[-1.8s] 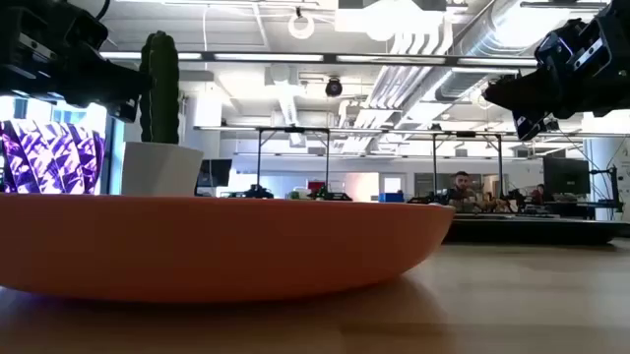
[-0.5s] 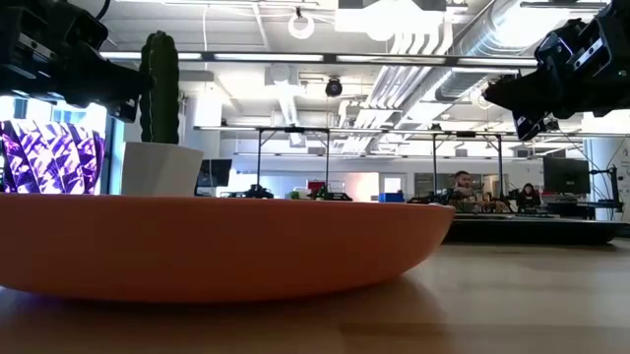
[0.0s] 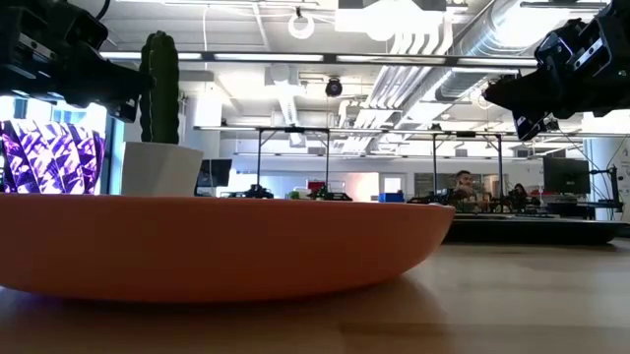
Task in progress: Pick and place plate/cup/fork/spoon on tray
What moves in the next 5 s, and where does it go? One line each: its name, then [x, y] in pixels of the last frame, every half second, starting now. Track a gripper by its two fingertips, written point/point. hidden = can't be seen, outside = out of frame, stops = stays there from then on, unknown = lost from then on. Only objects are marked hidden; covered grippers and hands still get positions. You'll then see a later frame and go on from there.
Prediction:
orange plate: [185, 246] [185, 246] [185, 246] [185, 246] [185, 246] [185, 246] [185, 246] [185, 246] [186, 245] [153, 239] [206, 198]
robot's left gripper: [154, 81]/[154, 81] [154, 81]/[154, 81] [154, 81]/[154, 81] [158, 82]/[158, 82] [157, 51]/[157, 51] [177, 81]/[178, 81] [217, 62]/[216, 47] [248, 125]/[244, 106] [233, 212]/[229, 203] [222, 231]/[217, 228] [287, 164]/[286, 164]
robot's right gripper: [485, 96]/[485, 96] [485, 96]/[485, 96] [485, 96]/[485, 96] [483, 90]/[483, 91] [475, 90]/[475, 90] [485, 82]/[488, 86] [479, 85]/[484, 96] [468, 79]/[470, 93] [470, 66]/[469, 83] [472, 61]/[471, 78] [456, 110]/[460, 124]

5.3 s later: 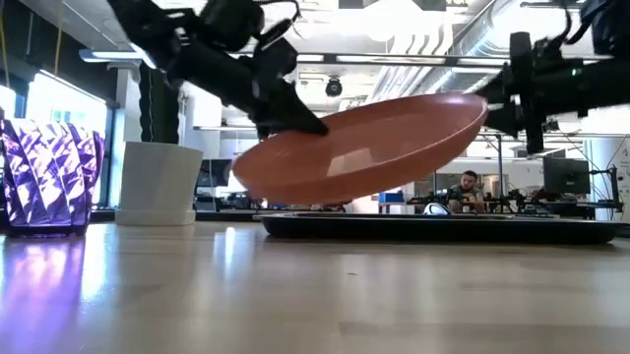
orange plate: [360, 148] [422, 141] [438, 166] [455, 190] [468, 211] stops
robot's left gripper: [327, 132]/[327, 131] [368, 141]/[368, 140] [403, 184]/[403, 184] [405, 191]/[408, 190] [396, 162]/[403, 160] [348, 102]/[348, 101] [229, 112]/[230, 107] [80, 123]/[75, 111] [97, 99]/[91, 93] [68, 135]/[64, 135] [71, 163]/[67, 162]
robot's right gripper: [457, 97]/[461, 111] [462, 15]/[459, 33] [447, 46]/[450, 61] [449, 65]/[455, 78] [452, 78]/[458, 90] [430, 82]/[432, 97] [390, 82]/[394, 98] [390, 92]/[396, 104] [390, 93]/[396, 104] [388, 97]/[395, 107] [388, 99]/[395, 109]

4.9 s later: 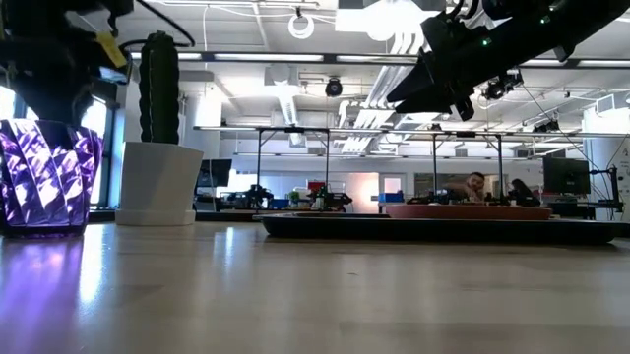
purple faceted cup: [47, 177] [74, 175] [178, 142] [296, 127] [312, 160] [325, 187] [324, 192] stops
robot's left gripper: [77, 153]/[72, 151] [93, 162]/[93, 162] [182, 134]/[182, 134] [303, 117]/[303, 117] [325, 160]/[326, 159] [320, 173]/[324, 172] [316, 173]/[322, 171] [318, 133]/[324, 131] [327, 104]/[330, 100] [311, 133]/[315, 128] [310, 121]/[314, 116]
robot's right gripper: [388, 98]/[395, 108] [390, 105]/[397, 115] [418, 106]/[424, 115] [437, 109]/[443, 117] [442, 115]/[449, 120] [441, 114]/[449, 119] [441, 114]/[449, 119] [439, 111]/[448, 119] [469, 118]/[472, 134] [556, 118]/[545, 135] outside/[592, 192]

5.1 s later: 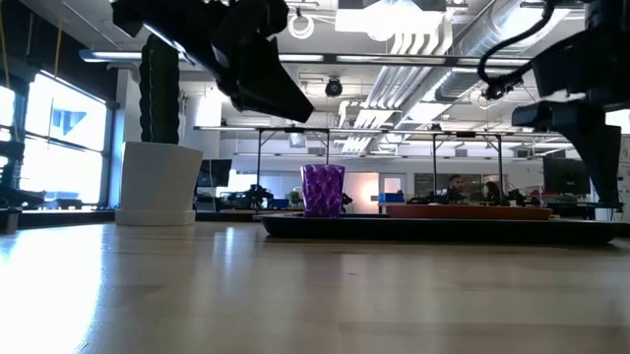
fork with wooden handle: hidden hidden hidden hidden hidden [467, 149] [428, 145] [421, 133] [420, 135] [411, 142] [371, 158]
robot's left gripper: [308, 117]/[311, 111] [300, 108]/[303, 103] [301, 108]/[305, 103] [301, 108]/[304, 103] [306, 101]/[311, 94] [340, 112]/[342, 104] [367, 74]/[365, 62] [414, 109]/[416, 115] [393, 145]/[392, 152] [386, 154]/[386, 156] [362, 176]/[365, 178]
robot's right gripper: outside/[607, 202] outside outside outside outside [598, 170]/[598, 170] [538, 145]/[538, 145] [524, 140]/[524, 141] [515, 143]/[515, 143] [509, 152]/[509, 153] [481, 107]/[478, 121]

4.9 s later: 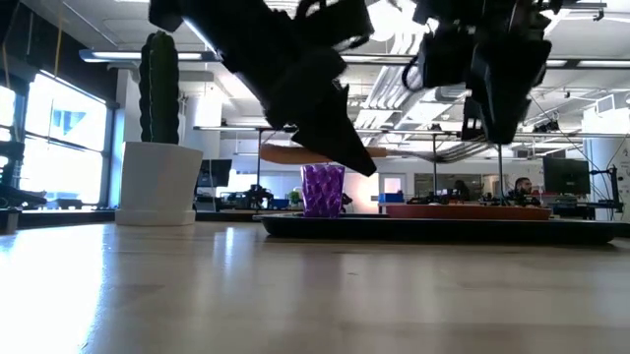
fork with wooden handle: [378, 153] [341, 176] [316, 194] hidden hidden hidden hidden hidden hidden hidden hidden
robot's left gripper: [368, 170]/[369, 172] [336, 193]/[340, 194] [310, 196]/[316, 197] [307, 195]/[315, 194] [386, 180]/[390, 180] [348, 221]/[350, 222] [329, 228]/[331, 228] [322, 180]/[323, 180] [233, 128]/[234, 128] outside outside
robot's right gripper: [497, 124]/[494, 138] [473, 74]/[474, 82] [488, 61]/[488, 69] [495, 73]/[496, 78] [485, 95]/[488, 101] [487, 96]/[489, 102] [488, 98]/[490, 104] [486, 98]/[488, 104] [471, 125]/[474, 130] [439, 77]/[440, 88] [424, 87]/[427, 98]

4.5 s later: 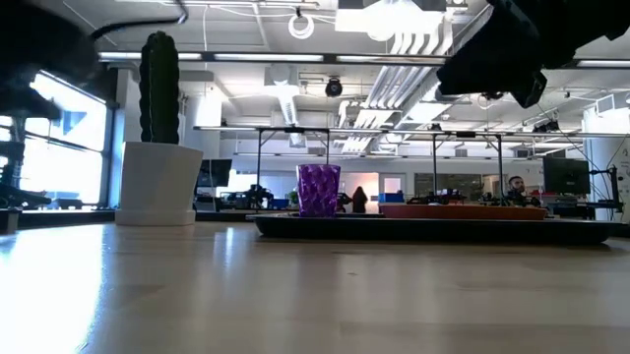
spoon with wooden handle: hidden hidden hidden hidden hidden hidden hidden [288, 148] [326, 136] [345, 160] [354, 148]
robot's left gripper: outside outside outside outside outside outside outside [215, 104]/[215, 104] [251, 93]/[251, 93] [271, 108]/[271, 108] [276, 97]/[276, 97]
robot's right gripper: [439, 77]/[440, 88] [424, 87]/[427, 98] [422, 83]/[424, 95] [421, 81]/[423, 93] [421, 82]/[423, 93] [421, 80]/[423, 92] [422, 82]/[423, 93] [405, 88]/[407, 100] [341, 66]/[341, 81] [307, 105]/[312, 115] [298, 96]/[301, 103]

